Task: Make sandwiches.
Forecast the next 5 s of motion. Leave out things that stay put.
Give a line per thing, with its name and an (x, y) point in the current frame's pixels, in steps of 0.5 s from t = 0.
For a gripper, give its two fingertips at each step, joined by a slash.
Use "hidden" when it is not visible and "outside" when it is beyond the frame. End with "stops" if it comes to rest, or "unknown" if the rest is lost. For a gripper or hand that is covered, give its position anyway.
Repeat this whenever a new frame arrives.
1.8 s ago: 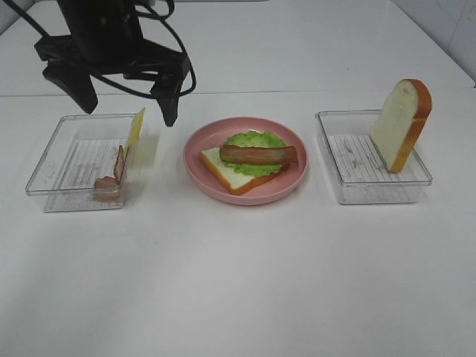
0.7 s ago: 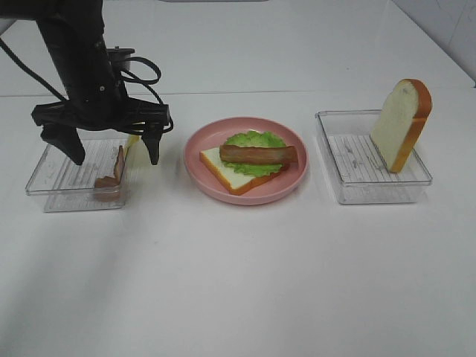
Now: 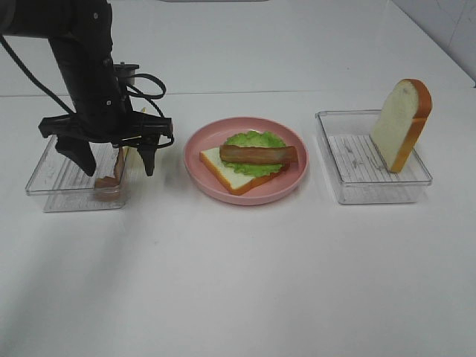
bacon strip: (112, 178) (113, 155) (114, 133) (171, 76) (245, 77) (280, 105) (292, 132) (280, 142) (259, 147) (251, 150) (251, 150)
left gripper: (91, 176)/(150, 176) (99, 148)/(131, 148) (107, 120)/(112, 120) (163, 60)/(168, 60) (242, 57)/(248, 55) (280, 87)/(286, 84) (288, 115)/(294, 113) (263, 133)/(269, 131) (238, 148)/(244, 147) (207, 159)/(260, 146) (200, 106)/(264, 97)

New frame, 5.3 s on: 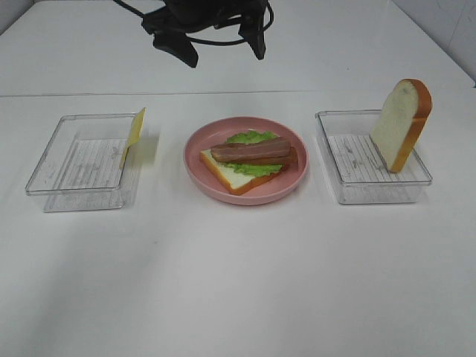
left gripper: (193, 67)/(261, 60) (145, 81)/(214, 78) (98, 96)/(168, 97) (97, 122)/(164, 124) (103, 134)/(167, 135) (93, 135)/(156, 134) (99, 139)/(158, 136) (107, 139)/(152, 136) (114, 138)/(146, 136) (121, 137)/(140, 136) (123, 135)/(136, 135)

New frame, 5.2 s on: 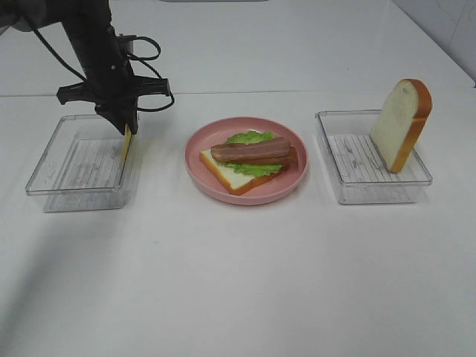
yellow cheese slice: (126, 138) (126, 136) (125, 125) (141, 93) (219, 88) (290, 89) (287, 138) (272, 145) (257, 152) (252, 153) (249, 153)
left gripper: (124, 135)/(135, 135) (126, 133)/(132, 134) (122, 123)/(127, 124) (135, 91)/(141, 91) (214, 87)/(220, 86) (285, 89)/(291, 88) (281, 135)/(287, 135) (263, 144)/(269, 143) (245, 152)/(251, 152) (189, 109)/(229, 117) (102, 74)/(169, 87)

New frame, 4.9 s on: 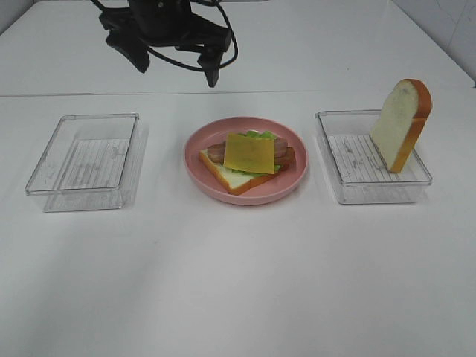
left gripper: (143, 72)/(212, 87) (0, 78)/(61, 89) outside outside outside outside outside outside outside outside outside

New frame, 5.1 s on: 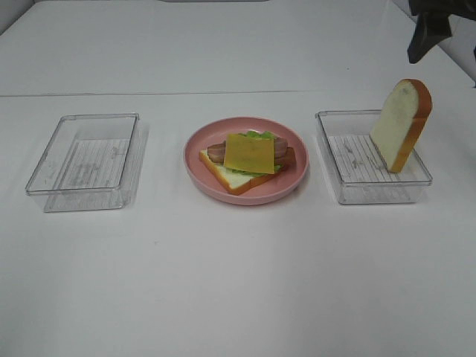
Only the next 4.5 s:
white bread slice: (401, 125) (401, 125) (404, 111) (333, 78) (265, 80) (244, 121) (245, 133) (253, 142) (257, 147) (257, 147)
right gripper: (411, 63)/(475, 61) (388, 96)/(439, 103) (397, 102)/(427, 106) (332, 71)/(353, 75) (265, 73)/(287, 79) (244, 116)/(265, 120) (238, 121)/(277, 126) (270, 101)/(326, 98) (353, 83)/(424, 70) outside

